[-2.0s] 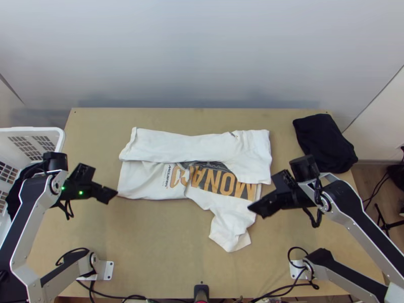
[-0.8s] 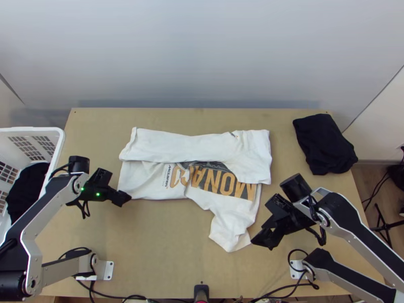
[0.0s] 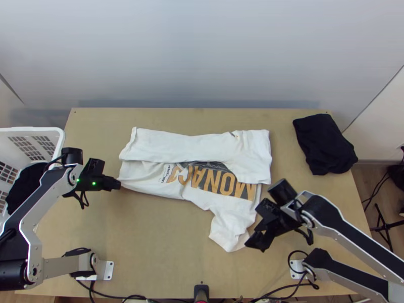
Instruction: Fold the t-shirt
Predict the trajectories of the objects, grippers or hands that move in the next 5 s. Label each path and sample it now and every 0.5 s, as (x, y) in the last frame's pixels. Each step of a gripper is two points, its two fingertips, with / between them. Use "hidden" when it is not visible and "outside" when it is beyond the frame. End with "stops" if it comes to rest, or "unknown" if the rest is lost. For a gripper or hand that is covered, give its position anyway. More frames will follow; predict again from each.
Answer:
white printed t-shirt: (204, 173) (204, 173) (204, 173) (204, 172) (201, 164) (200, 156) (199, 150) stops
robot's left gripper: (120, 184)/(120, 184) (119, 180)/(119, 180) (121, 180)/(121, 180) (119, 180)/(119, 180) (109, 165)/(109, 165) (107, 153)/(107, 153) (117, 139)/(117, 139) (127, 136)/(127, 136) (129, 135)/(137, 132) (116, 138)/(131, 132) (117, 147)/(129, 140)
robot's right gripper: (243, 245)/(255, 229) (242, 249)/(252, 231) (242, 244)/(251, 228) (247, 237)/(247, 237) (250, 190)/(250, 190) (263, 148)/(263, 148) (270, 125)/(270, 125) (268, 132)/(268, 132) (266, 140)/(266, 140) (267, 131)/(287, 126) (274, 143)/(298, 138)

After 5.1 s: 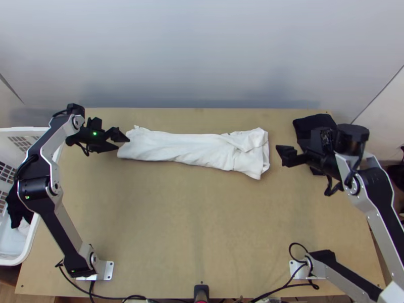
white printed t-shirt: (199, 150) (200, 150) (201, 150) (201, 150) (203, 148) (212, 148) (221, 149) (229, 150) (235, 150) (237, 151) (240, 151)
robot's left gripper: (118, 148)/(130, 141) (128, 148)/(138, 140) (138, 145)/(143, 138) (147, 143)/(147, 142) (148, 133)/(148, 133) (168, 133)/(169, 132) (198, 133)/(199, 133) (227, 139)/(228, 139) (253, 144)/(253, 144) (260, 141)/(276, 141) (269, 138)/(284, 133)
robot's right gripper: (275, 145)/(299, 140) (277, 154)/(300, 150) (277, 161)/(299, 158) (277, 165)/(300, 162) (277, 174)/(298, 172) (278, 186)/(299, 185) (279, 190)/(299, 190) (281, 190)/(301, 190) stops

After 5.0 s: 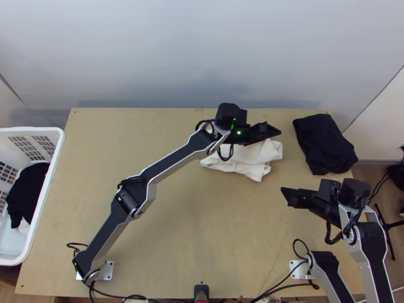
white printed t-shirt: (240, 151) (239, 151) (239, 151) (239, 151) (235, 150) (245, 137) (284, 120) (336, 104) (333, 128) (328, 140) (329, 140)
robot's left gripper: (269, 138)/(284, 133) (252, 154)/(267, 157) (211, 135)/(227, 136) (172, 126)/(188, 124) (145, 125)/(161, 122) (134, 134)/(150, 130) (127, 144)/(143, 141) (126, 147)/(142, 144) (121, 158)/(137, 155) (116, 165)/(131, 162) (108, 169)/(124, 165)
robot's right gripper: (280, 187)/(299, 189) (279, 186)/(298, 188) (267, 172)/(284, 176) (253, 157)/(267, 163) (242, 155)/(256, 159) (246, 149)/(249, 149) (292, 109)/(295, 110) (340, 97)/(342, 98) (339, 126)/(341, 127) (327, 153)/(336, 157) (318, 160)/(341, 167)

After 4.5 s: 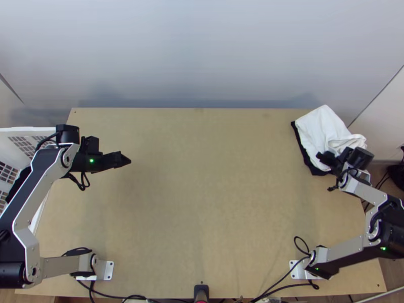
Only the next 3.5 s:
robot's left gripper: (116, 165)/(131, 162) (108, 169)/(124, 165) (80, 177)/(99, 173) (75, 170)/(97, 170) (84, 170)/(106, 172) (93, 180)/(115, 184) stops
robot's right gripper: (327, 153)/(336, 157) (318, 160)/(341, 167) (300, 182)/(326, 180) (298, 173)/(324, 170) (295, 177)/(321, 173) (286, 185)/(311, 178) stops

